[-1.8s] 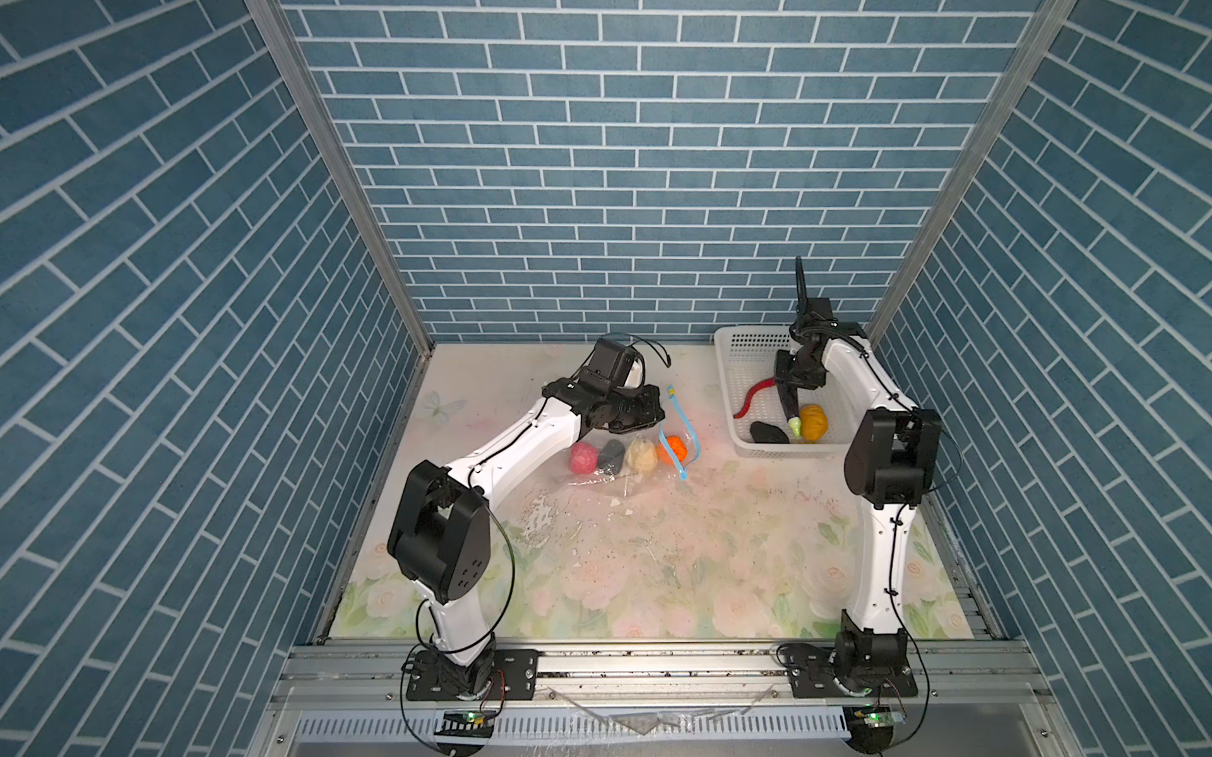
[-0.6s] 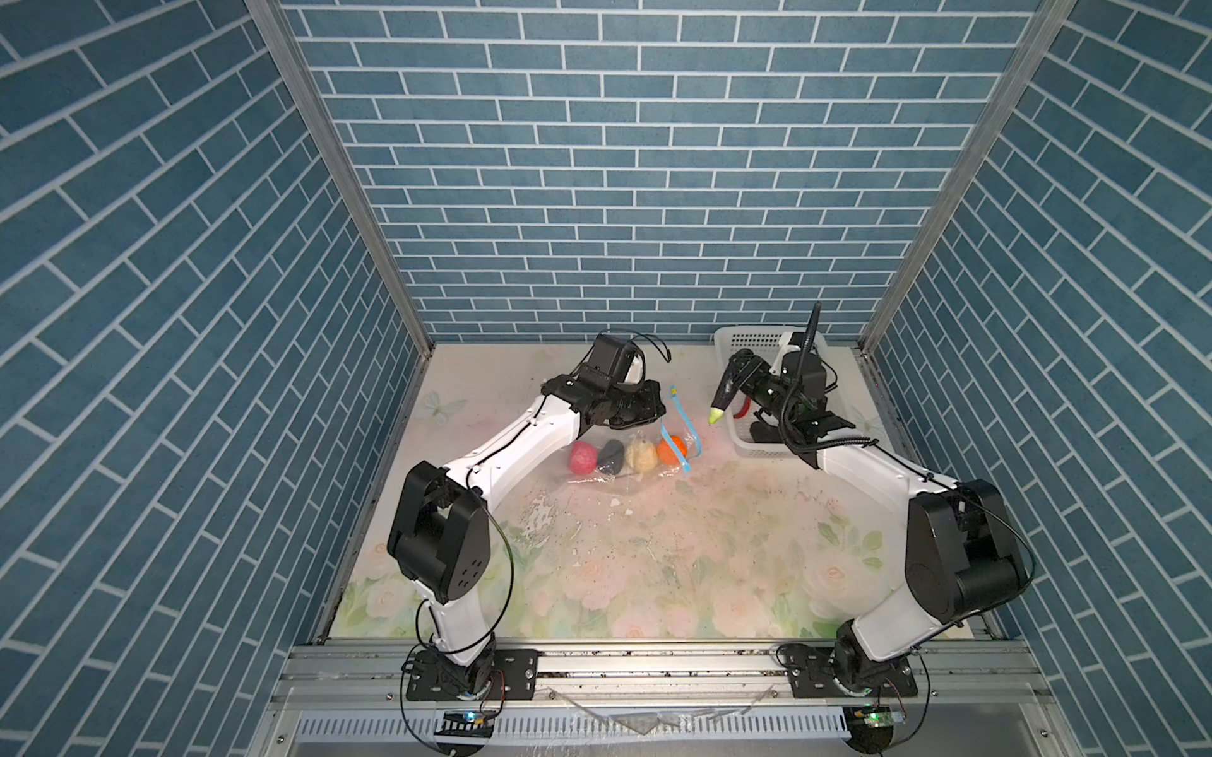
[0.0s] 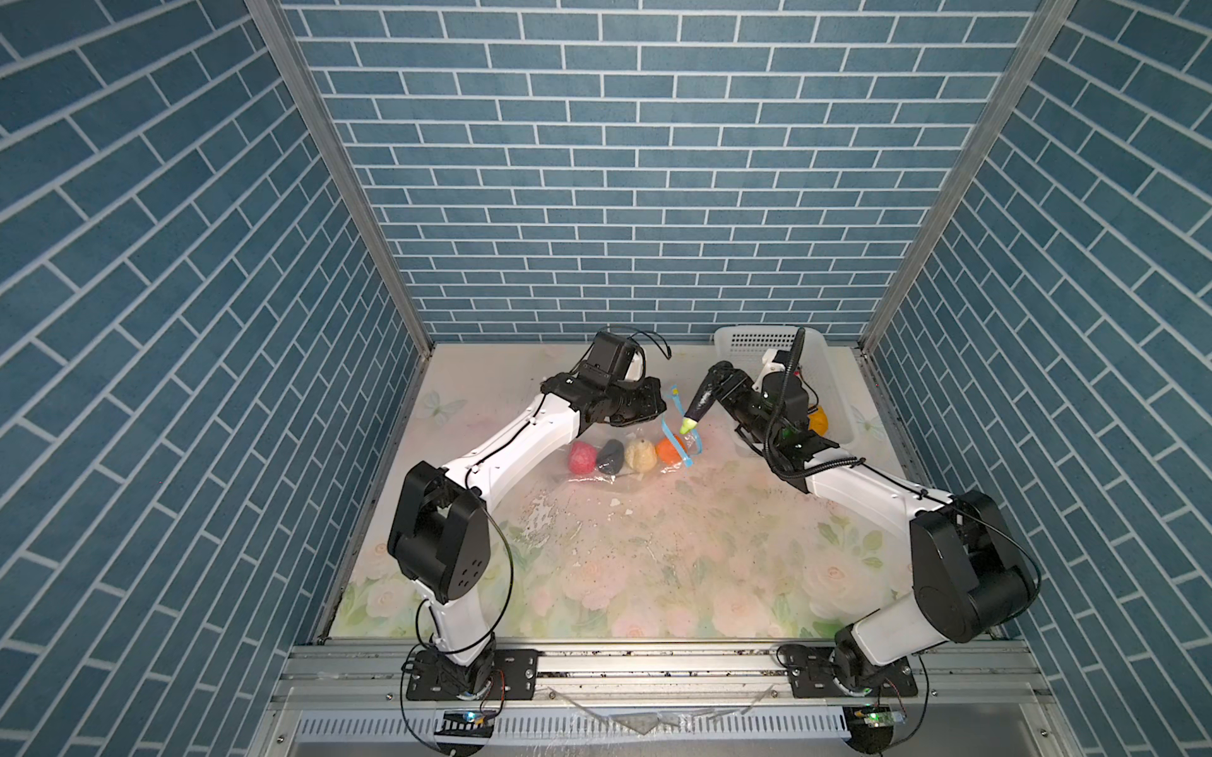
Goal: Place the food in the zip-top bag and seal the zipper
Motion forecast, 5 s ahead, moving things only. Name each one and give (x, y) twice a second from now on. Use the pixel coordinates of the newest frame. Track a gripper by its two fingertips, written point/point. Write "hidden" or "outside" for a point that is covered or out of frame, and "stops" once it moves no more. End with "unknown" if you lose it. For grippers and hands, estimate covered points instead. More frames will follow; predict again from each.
dark eggplant with green stem: (703, 397) (678, 416) (661, 435) (651, 447) (645, 453) (642, 450) (640, 449) (635, 443) (643, 427) stops
clear zip-top bag with blue zipper: (631, 437) (631, 437) (631, 437) (629, 438) (629, 439) (628, 437) (627, 435) (629, 426) (632, 410) (640, 393) (634, 389)
round pinkish-red fruit: (581, 458) (581, 458) (581, 458) (579, 458) (577, 458) (576, 458) (576, 458) (581, 456) (592, 458) (631, 454) hidden
round bright orange: (669, 450) (669, 450) (669, 450) (666, 449) (664, 448) (661, 446) (659, 445) (655, 431) (652, 424) (652, 426) (633, 435)
robot's left gripper: (665, 407)/(665, 407) (665, 406)/(665, 406) (663, 404)/(663, 404) (660, 402)/(660, 402) (658, 400)/(658, 400) (654, 394)/(654, 394) (653, 396)/(653, 396) (645, 390)/(645, 390) (632, 378)/(632, 378) (606, 358)/(606, 358) (596, 357)/(596, 357)
robot's right gripper: (711, 370)/(720, 381) (687, 386)/(695, 398) (672, 402)/(680, 414) (671, 411)/(681, 426) (681, 410)/(694, 425) (695, 426)/(710, 441) (685, 435)/(690, 441) (682, 417)/(683, 418) (674, 388)/(675, 388) (668, 354)/(669, 354) (661, 353)/(662, 353)

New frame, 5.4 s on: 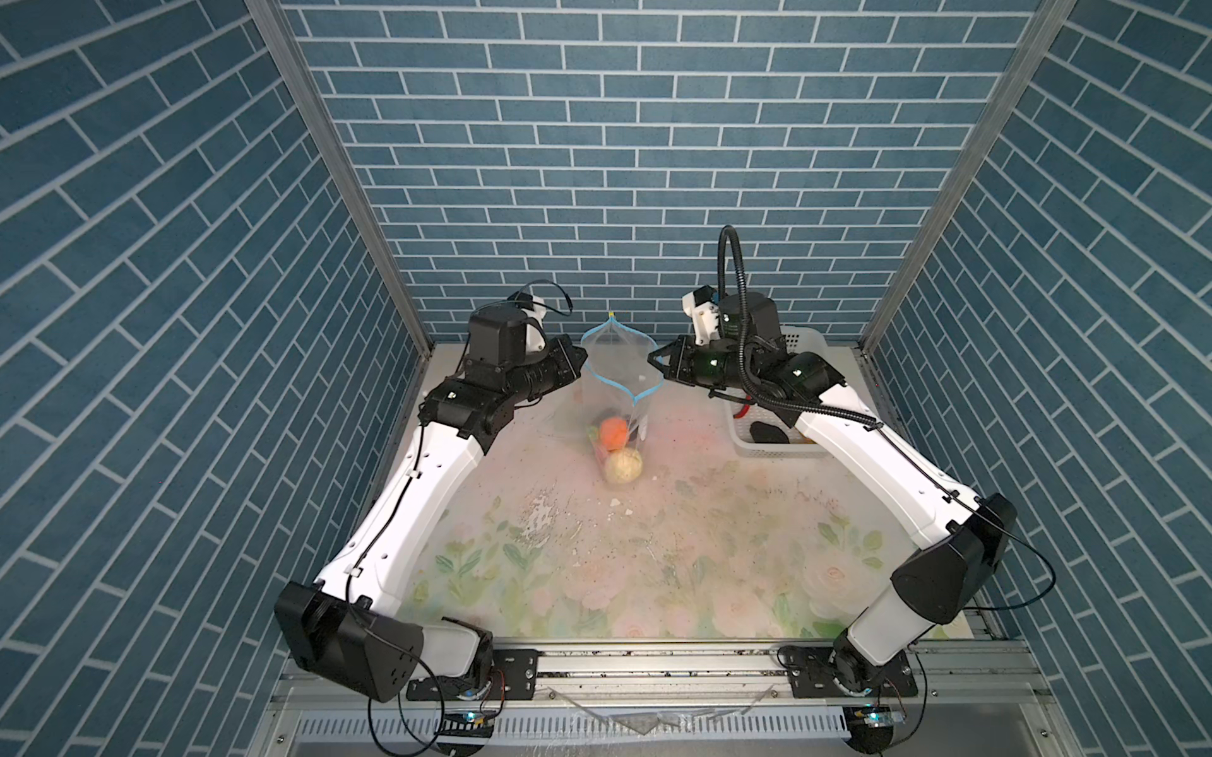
dark eggplant with green stem: (627, 437) (634, 443) (564, 428) (544, 441) (550, 451) (559, 454) stops
clear zip-top bag with blue zipper: (617, 394) (627, 405) (574, 401) (577, 427) (592, 443) (604, 448) stops
round pinkish-red fruit: (610, 449) (629, 454) (570, 462) (542, 470) stops
beige potato: (623, 466) (640, 475) (585, 471) (562, 486) stops
round bright orange: (614, 433) (633, 445) (572, 437) (568, 457) (570, 466) stops
robot's left gripper: (585, 354)/(585, 354) (597, 366)/(597, 366) (543, 361)/(543, 361) (560, 380)/(560, 380) (639, 404)/(639, 404) (657, 407)/(657, 407) (660, 407)/(660, 407) stops
robot's right gripper: (649, 358)/(650, 358) (642, 364)/(642, 364) (591, 363)/(592, 363) (608, 393)/(608, 393) (662, 417)/(665, 419) (680, 431)/(686, 435) (740, 399)/(756, 406) (754, 414)/(778, 419) (762, 420)/(789, 423) stops

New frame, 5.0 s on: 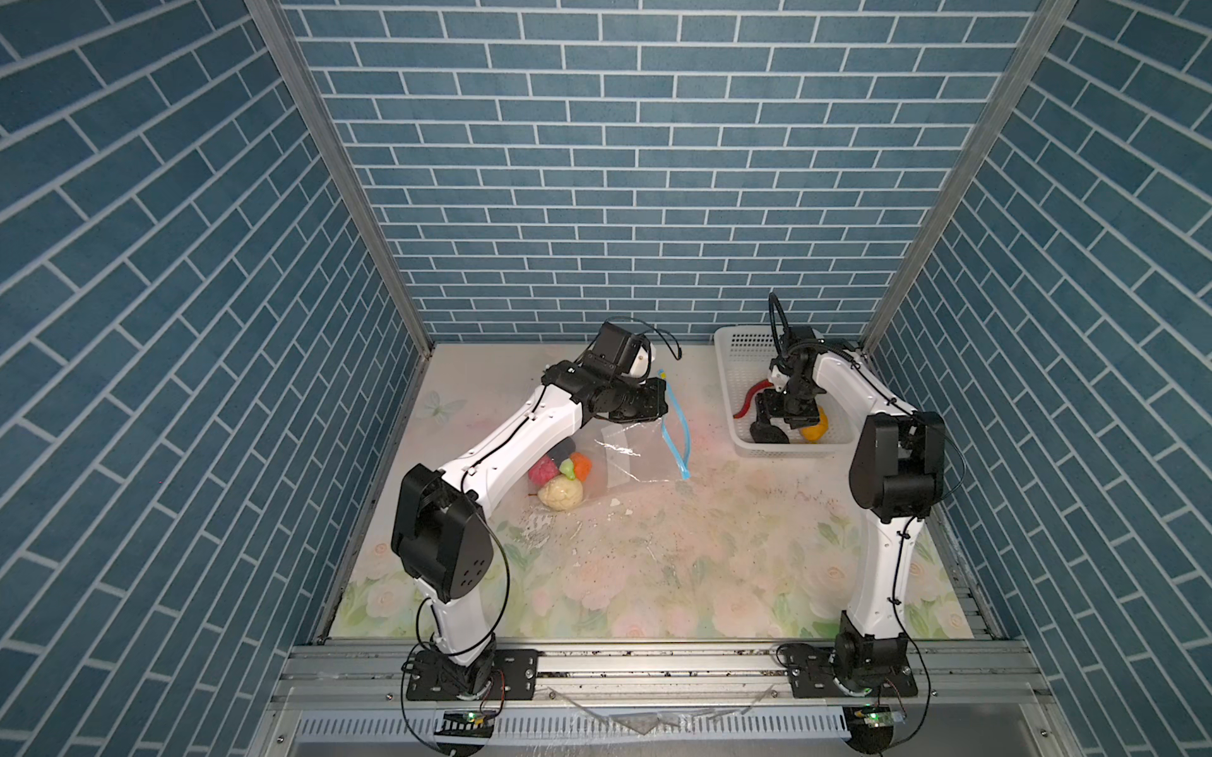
dark avocado: (769, 433) (769, 433) (769, 433) (769, 433) (772, 428) (776, 423) (758, 415) (708, 405) (692, 407) (685, 418) (684, 421)
robot's right gripper: (758, 426)/(790, 427) (769, 417)/(812, 413) (757, 423)/(794, 419) (754, 437)/(787, 432) (756, 440)/(784, 436) (761, 424)/(786, 423) (746, 412)/(769, 416) (690, 398)/(708, 406) (673, 405)/(690, 414) (671, 415)/(688, 424) (670, 418)/(687, 428)

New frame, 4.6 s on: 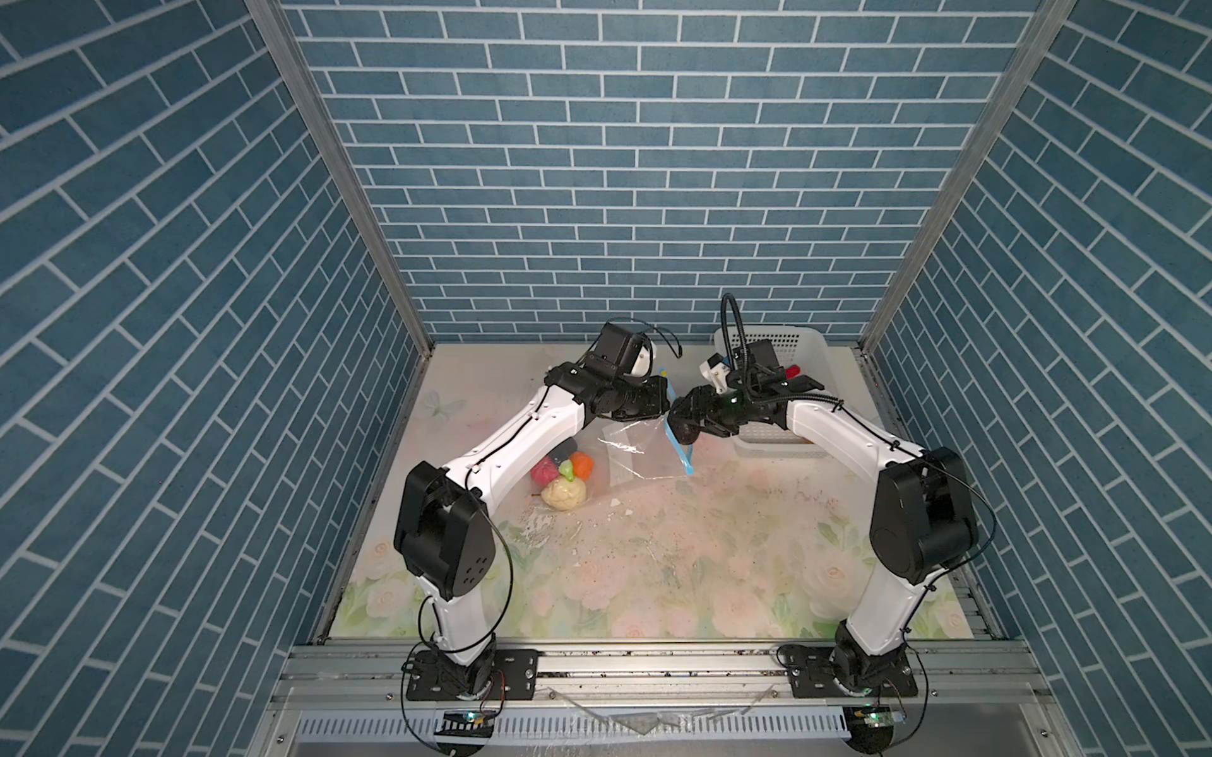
dark avocado: (684, 420) (684, 422) (620, 460) (603, 469) stops
yellow-orange mango: hidden hidden hidden hidden (812, 422) (812, 422) (812, 422) (809, 422) (795, 414) (782, 410) (749, 402)
robot's right gripper: (671, 415)/(688, 425) (669, 419)/(687, 428) (666, 421)/(687, 433) (672, 429)/(694, 439) (751, 415)/(780, 420) (795, 421)/(827, 422) (796, 422)/(829, 423) (796, 426)/(822, 427) (782, 417)/(806, 422) (772, 413)/(793, 422) (742, 403)/(760, 410)

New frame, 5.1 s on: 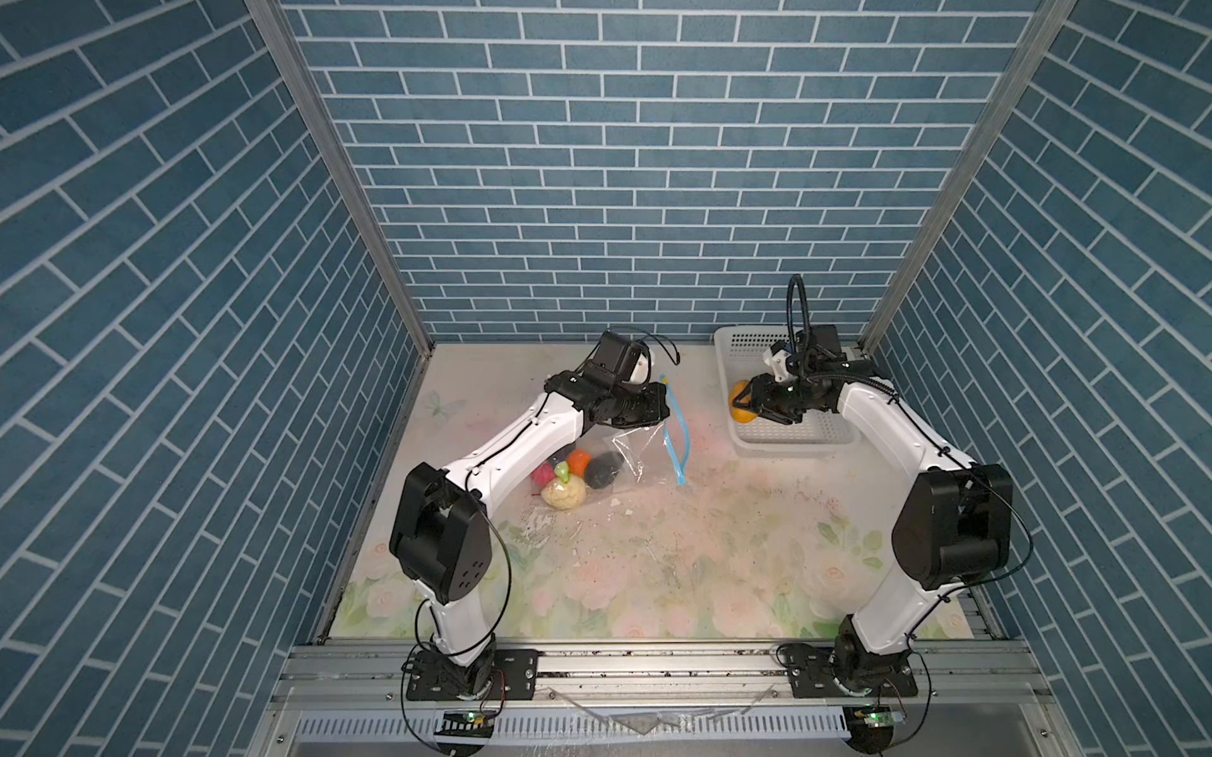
yellow-orange mango: (744, 401) (706, 411) (689, 418) (683, 423) (680, 430) (675, 436) (674, 438) (658, 450) (633, 467) stops
robot's right gripper: (734, 404)/(752, 411) (697, 414)/(713, 420) (681, 421)/(697, 427) (673, 428)/(688, 434) (668, 435)/(683, 441) (663, 442)/(679, 448) (662, 444)/(680, 449) (661, 443)/(681, 450) (661, 443)/(681, 450) (706, 417)/(729, 423) (769, 396)/(794, 404)

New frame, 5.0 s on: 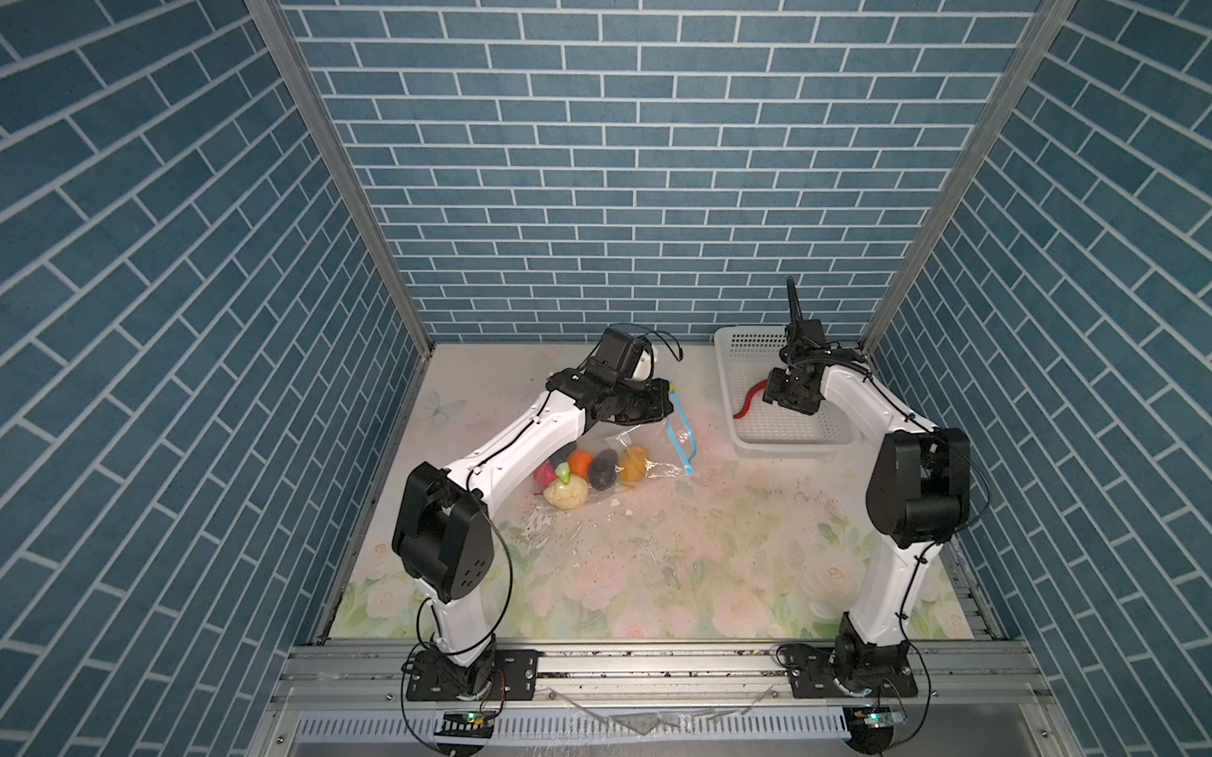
long red chili pepper: (765, 386) (765, 386) (767, 388) (774, 397) stops
robot's right gripper: (769, 396)/(794, 404) (770, 376)/(794, 384) (767, 378)/(788, 385) (764, 384)/(781, 391) (766, 387)/(776, 391) (770, 382)/(777, 386) (778, 350)/(784, 354) (764, 392)/(779, 398) stops

